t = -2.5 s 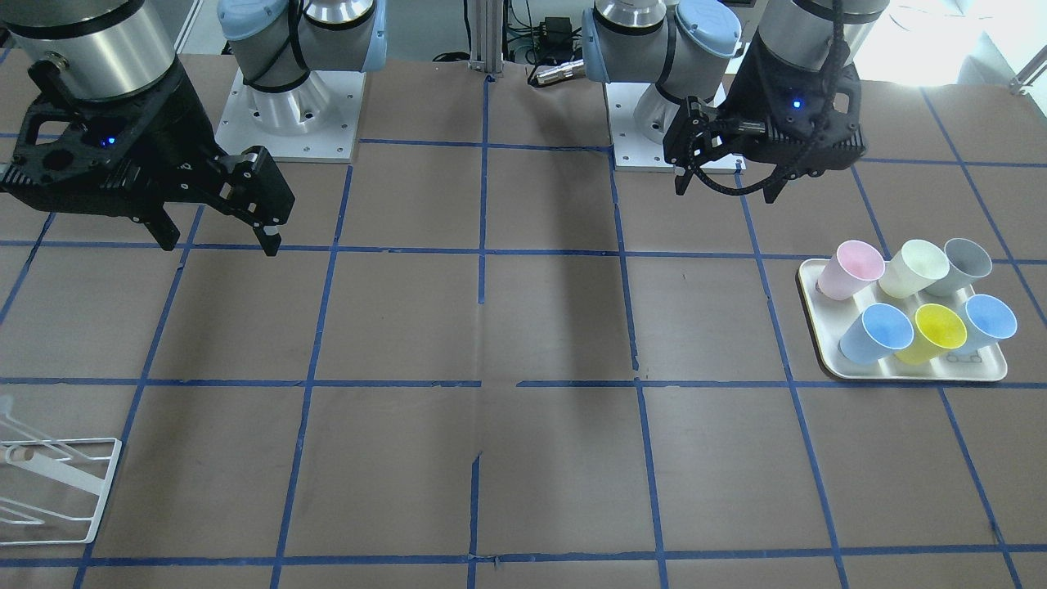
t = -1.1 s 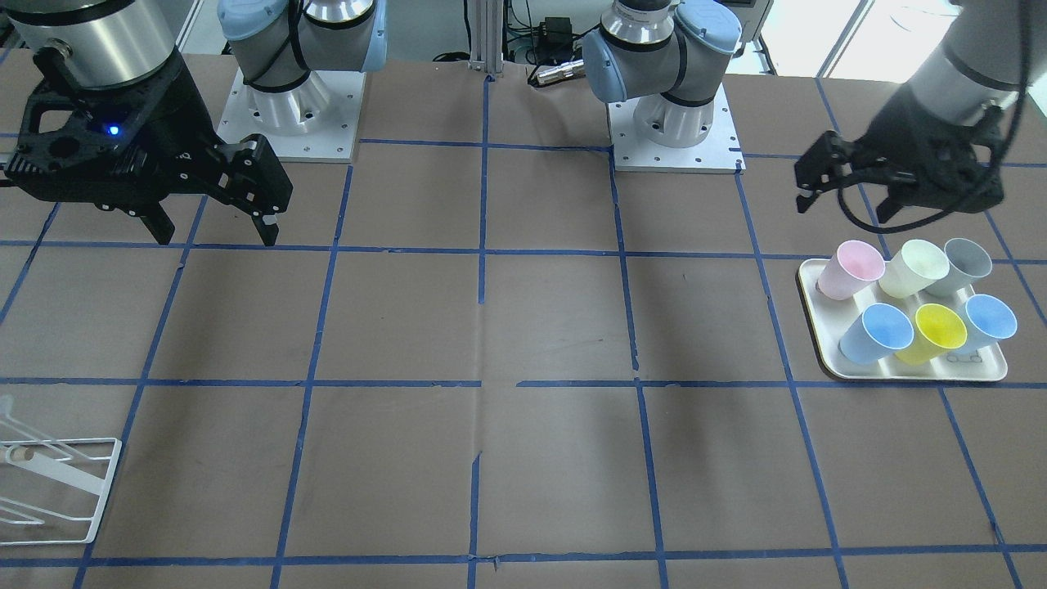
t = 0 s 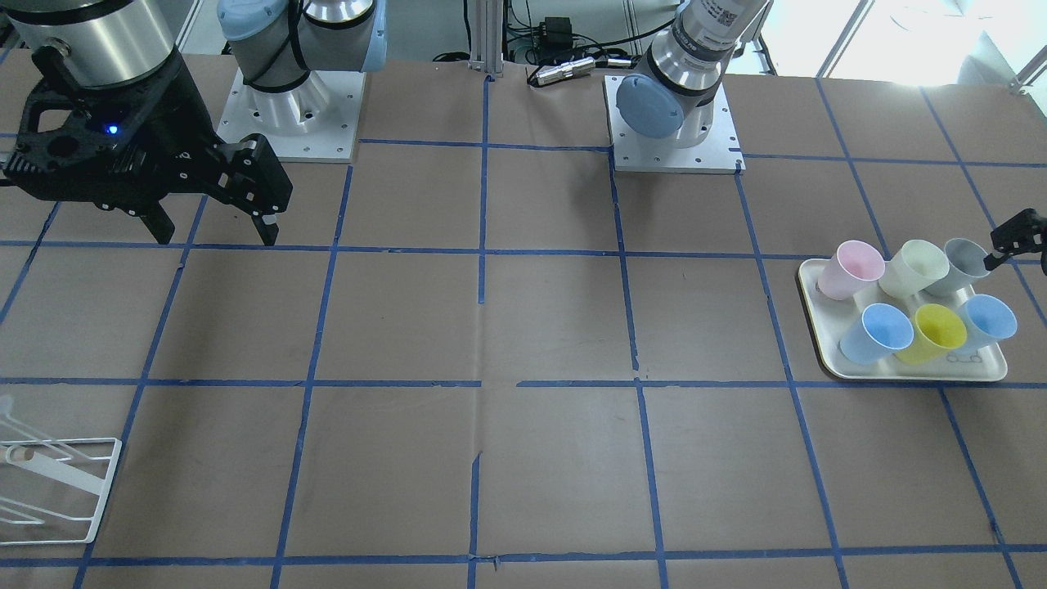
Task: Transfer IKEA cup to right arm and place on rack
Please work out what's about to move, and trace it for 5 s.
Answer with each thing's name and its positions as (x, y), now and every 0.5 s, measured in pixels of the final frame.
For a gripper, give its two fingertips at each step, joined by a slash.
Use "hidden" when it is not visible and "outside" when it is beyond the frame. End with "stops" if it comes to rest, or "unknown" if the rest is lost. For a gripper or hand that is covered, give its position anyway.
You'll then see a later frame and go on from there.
grey plastic cup: (960, 267) (960, 267) (960, 267) (960, 267) (960, 267) (969, 261) (994, 245) (998, 232) (911, 228) (824, 225) (732, 216)
robot's left gripper: outside/(988, 265) (1042, 270)/(987, 255) (1016, 275)/(967, 260) (1000, 279)/(954, 264) (978, 278)/(955, 271) (978, 273)/(977, 272) (1011, 262)/(1009, 261) (1030, 243)/(1029, 242) (936, 240)/(936, 238) (799, 247)/(800, 245) (643, 255)/(644, 253)

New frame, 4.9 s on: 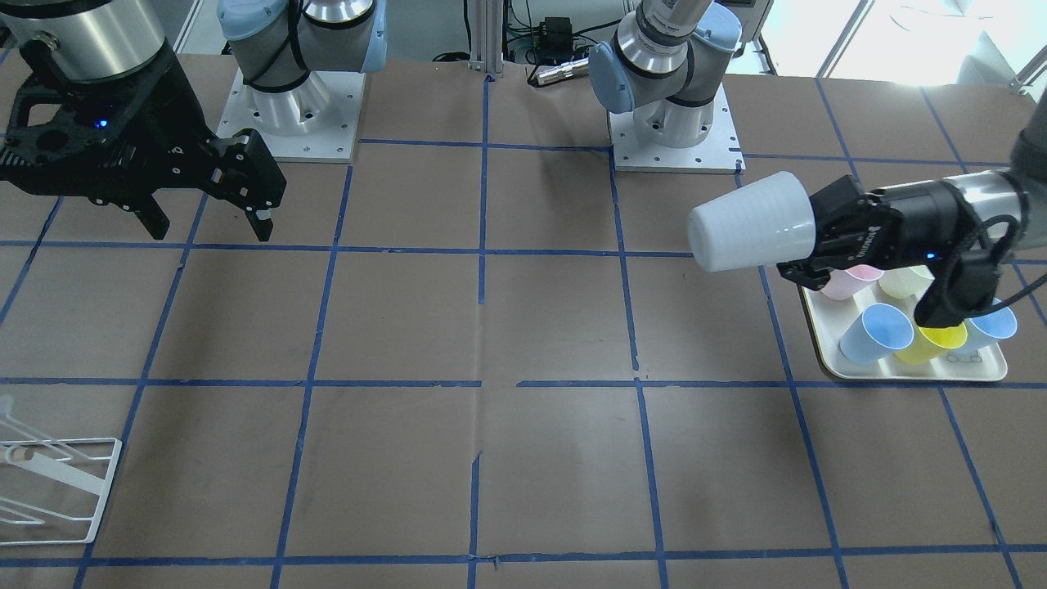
grey plastic cup: (753, 223) (637, 187) (522, 152) (430, 122) (404, 110) (396, 106) (389, 101) stops
robot's left gripper: (672, 255)/(673, 253) (541, 233)/(542, 231) (458, 181)/(458, 179) (421, 158)/(421, 155) (393, 143)/(393, 141) (381, 132)/(381, 129) stops
robot's right gripper: (256, 231)/(163, 228) (239, 207)/(162, 213) (132, 178)/(120, 195) (172, 155)/(198, 181) (271, 147)/(286, 179) (290, 131)/(302, 165) (315, 114)/(321, 147) (330, 81)/(335, 116) (336, 83)/(340, 114) (355, 77)/(355, 108) (365, 77)/(363, 106)

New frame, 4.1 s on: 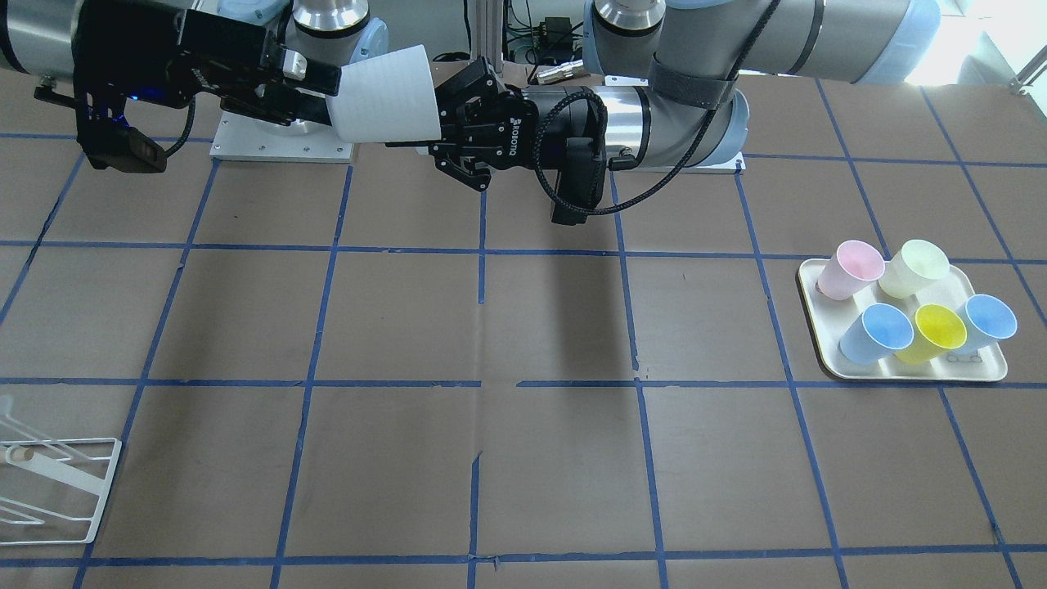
grey plastic cup: (384, 98) (387, 97) (389, 95) (384, 96) (378, 98) (296, 135) (210, 182) (137, 250) (63, 317) (10, 370) (11, 381)
robot's left gripper: (380, 134)/(379, 127) (380, 134)/(379, 124) (380, 135)/(379, 123) (380, 134)/(378, 119) (389, 143)/(384, 94) (419, 149)/(417, 92) (521, 161)/(523, 99) (593, 185)/(597, 129) (649, 215)/(625, 176) (738, 235)/(681, 214) (751, 208)/(674, 205)
robot's right gripper: (337, 83)/(341, 114) (359, 75)/(358, 107) (367, 79)/(365, 106) (366, 82)/(365, 107) (357, 83)/(357, 109) (289, 104)/(295, 129) (185, 165)/(173, 183) (101, 261)/(62, 264) (39, 311)/outside outside outside

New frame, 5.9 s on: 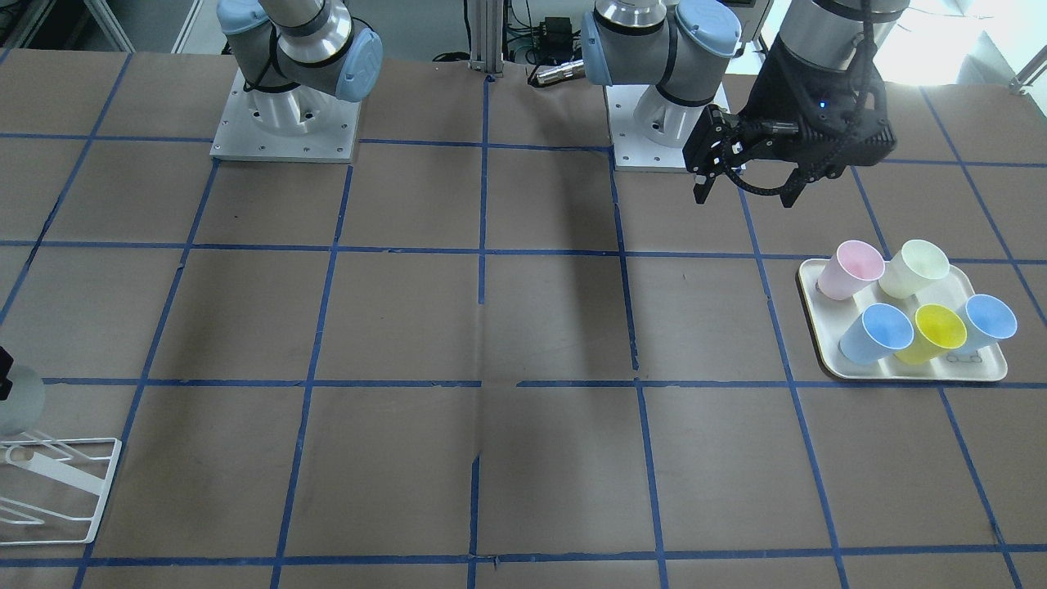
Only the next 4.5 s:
grey plastic cup: (13, 401) (26, 412) (38, 422) stops
robot's left gripper: (777, 201)/(698, 198) (775, 199)/(697, 196) (777, 196)/(699, 194) (784, 203)/(704, 201) (794, 216)/(711, 215) (784, 219)/(702, 221) (776, 220)/(696, 221) stops
robot's right gripper: (12, 396)/outside (19, 389)/outside outside (62, 170)/outside (201, 135)/(107, 147) (239, 156)/(147, 164) (246, 171)/(154, 178) (242, 196)/(148, 200) (247, 203)/(155, 206) (247, 202)/(155, 206)

